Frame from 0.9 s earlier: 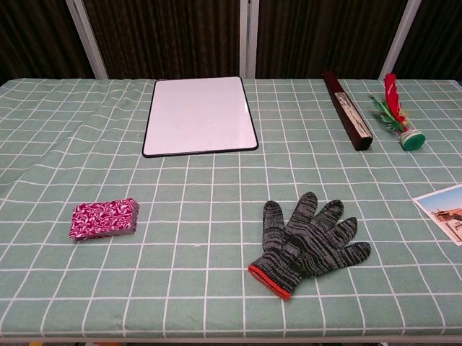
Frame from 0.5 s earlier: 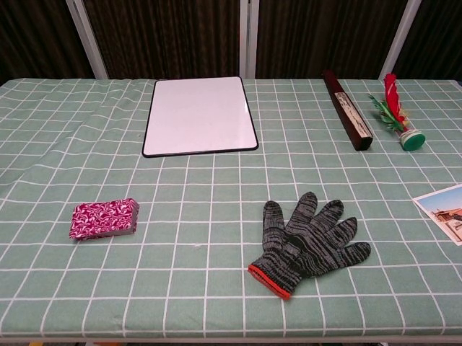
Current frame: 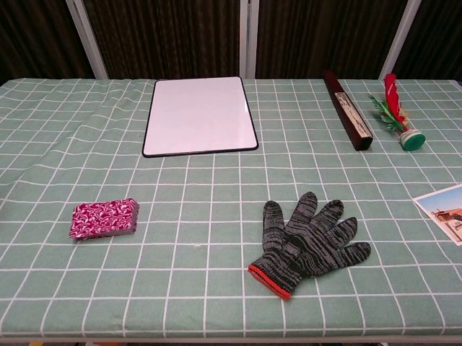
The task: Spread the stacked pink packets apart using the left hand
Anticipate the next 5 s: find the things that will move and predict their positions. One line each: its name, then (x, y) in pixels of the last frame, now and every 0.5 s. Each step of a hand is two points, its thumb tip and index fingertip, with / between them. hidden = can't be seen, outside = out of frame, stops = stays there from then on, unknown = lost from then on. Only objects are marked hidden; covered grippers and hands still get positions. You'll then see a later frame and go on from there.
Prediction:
pink patterned packet: (104, 218) (104, 218) (104, 218) (104, 218) (104, 218) (104, 218) (104, 218) (104, 216) (103, 212) (92, 194) (67, 171)
left robot hand: outside outside (21, 236)/(53, 156) (65, 236)/(92, 168) (97, 245)/(119, 183) (103, 247)/(120, 194) (105, 242)/(114, 200) (107, 235)/(111, 200) (109, 230)/(110, 197) (98, 211)/(98, 178) (74, 186)/(71, 157)

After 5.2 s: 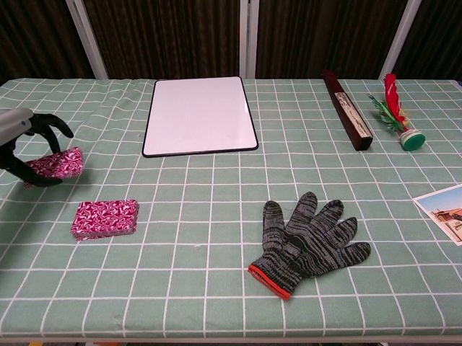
pink patterned packet: (54, 167) (68, 178) stops
pink patterned packet: (105, 219) (105, 219) (105, 219) (105, 219) (105, 219) (106, 219) (106, 217) (107, 214) (113, 200) (139, 171) (162, 179)
left robot hand: (62, 181)/(58, 154) (72, 188)/(77, 148) (94, 225)/(103, 185) (105, 236)/(113, 192) (105, 238)/(111, 199) (105, 238)/(108, 202) (106, 235)/(105, 201) (109, 232)/(105, 199) (116, 218)/(110, 185) (141, 184)/(137, 151) (152, 175)/(156, 130)

